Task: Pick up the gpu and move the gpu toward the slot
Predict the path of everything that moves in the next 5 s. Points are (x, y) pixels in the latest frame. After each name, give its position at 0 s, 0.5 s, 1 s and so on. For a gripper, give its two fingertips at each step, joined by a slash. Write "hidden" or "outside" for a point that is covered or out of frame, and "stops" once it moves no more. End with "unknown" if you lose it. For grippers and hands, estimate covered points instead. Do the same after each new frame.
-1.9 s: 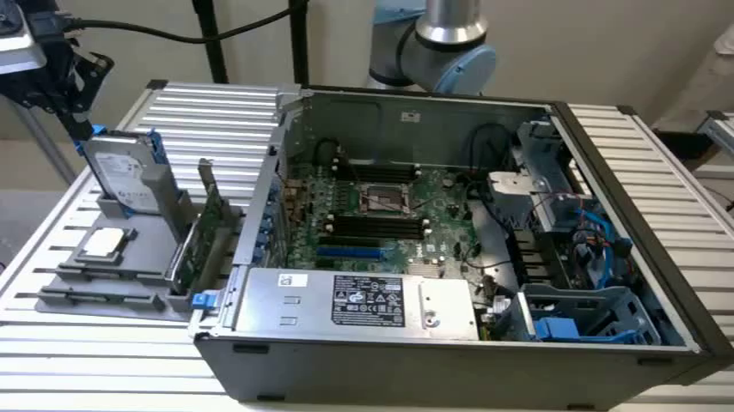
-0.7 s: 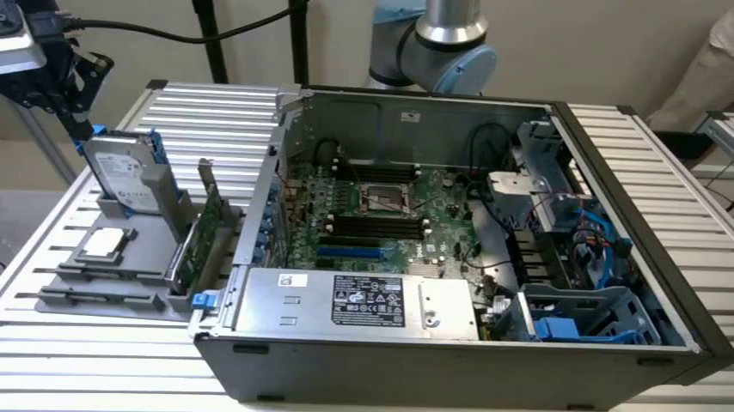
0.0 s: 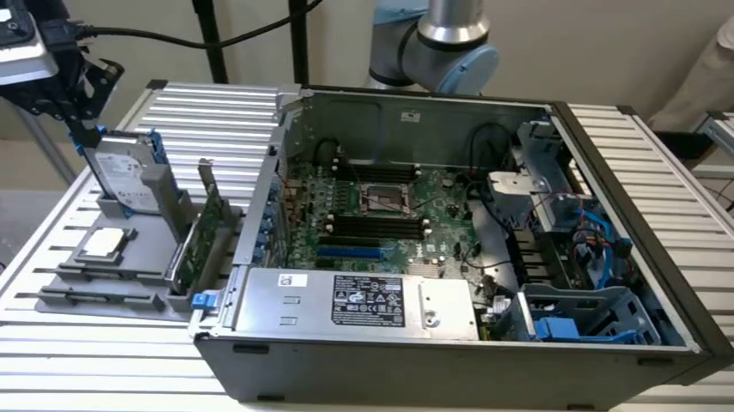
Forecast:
gripper: (93, 146)/(93, 146) (104, 154)/(104, 154) (119, 163)/(118, 163) (138, 172)/(138, 172) (159, 181)/(158, 181) (172, 187)/(172, 187) (174, 190)/(173, 190) (180, 191)/(167, 190) (191, 191)/(156, 189) (195, 196)/(156, 193) (197, 202)/(158, 199)

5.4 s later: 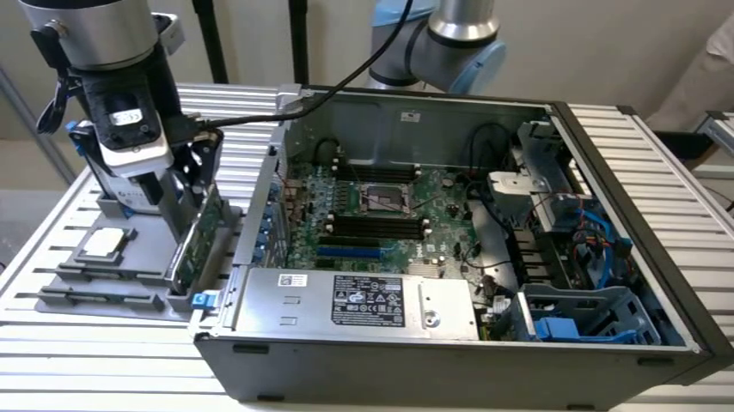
gripper: (199, 207)/(160, 203) (200, 213)/(162, 209) (200, 219)/(163, 215) (201, 223)/(165, 219) (203, 227)/(168, 223) (205, 230)/(170, 226) (206, 232)/(171, 228) (206, 233)/(172, 229) (205, 238)/(172, 234) stops

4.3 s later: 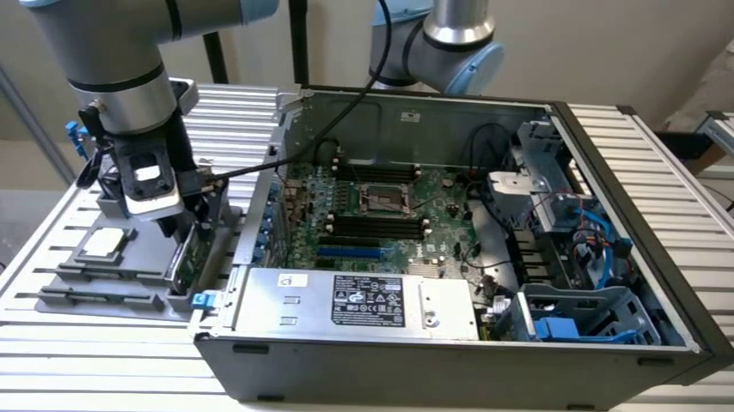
gripper: (206, 240)/(173, 236) (208, 242)/(175, 238) (208, 242)/(175, 238) (207, 241)/(177, 238) (203, 242)/(183, 239) stops

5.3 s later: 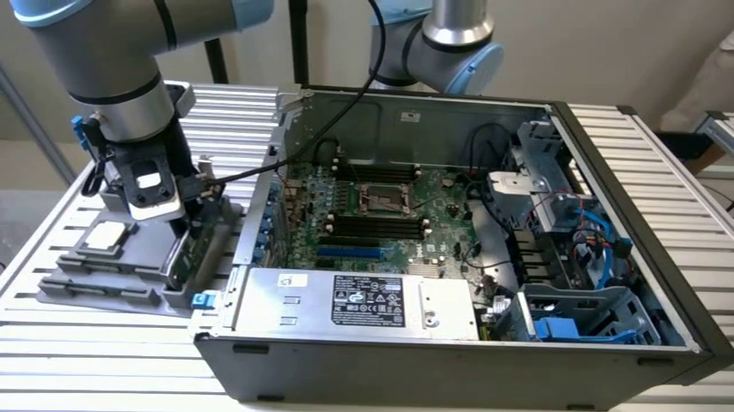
green graphics card: (195, 237) (194, 237) (193, 236) (192, 236) (190, 233) (188, 231) (184, 224) (181, 217) (177, 210) (173, 203) (179, 190)
gripper: (197, 237)/(185, 235) (196, 236)/(184, 235) (196, 236)/(184, 235) (196, 235)/(183, 235) (196, 235)/(183, 235) (194, 232)/(182, 232) (192, 226)/(179, 226) (188, 217)/(175, 217) (183, 205)/(169, 205) (179, 193)/(164, 192) (179, 179)/(163, 179)

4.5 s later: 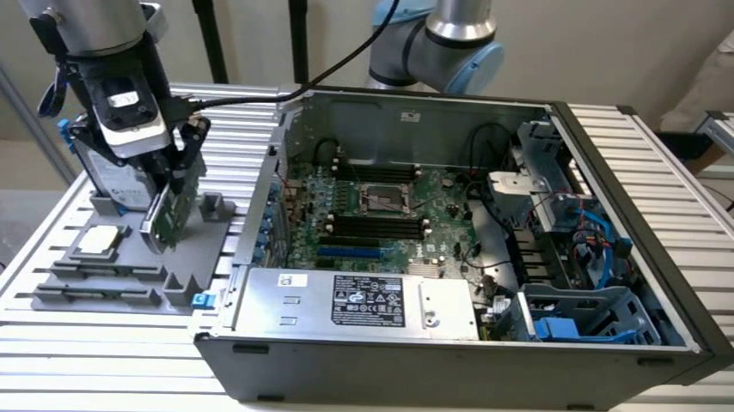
green graphics card: (173, 203) (179, 190) (184, 178) (190, 166) (195, 153) (214, 148) (234, 142) (253, 136) (275, 135) (298, 135) (323, 138)
gripper: (179, 193)/(164, 192) (179, 179)/(163, 179) (183, 166)/(168, 165) (192, 151)/(176, 151) (203, 136)/(186, 135) (221, 124)/(204, 123) (244, 116)/(226, 115) (268, 114)/(250, 113) (291, 115)/(274, 114) (315, 116)/(297, 115) (338, 118)/(321, 117)

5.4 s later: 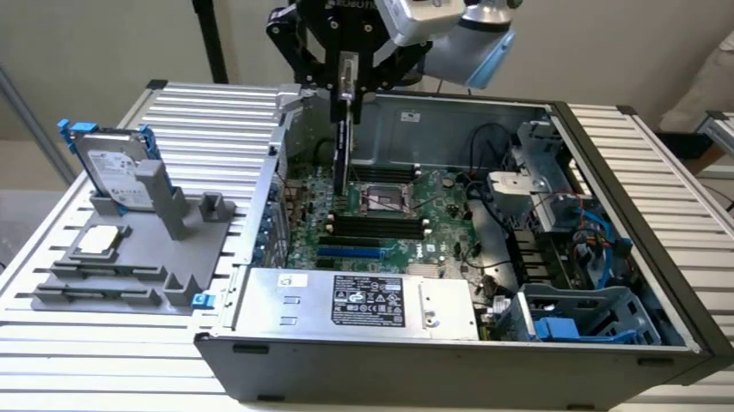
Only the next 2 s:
green graphics card: (343, 141) (367, 146) (386, 150) (399, 154) (409, 157)
gripper: (356, 122)/(339, 121) (379, 128)/(362, 127) (400, 134)/(384, 132) (420, 139)/(404, 138) (420, 139)/(405, 138)

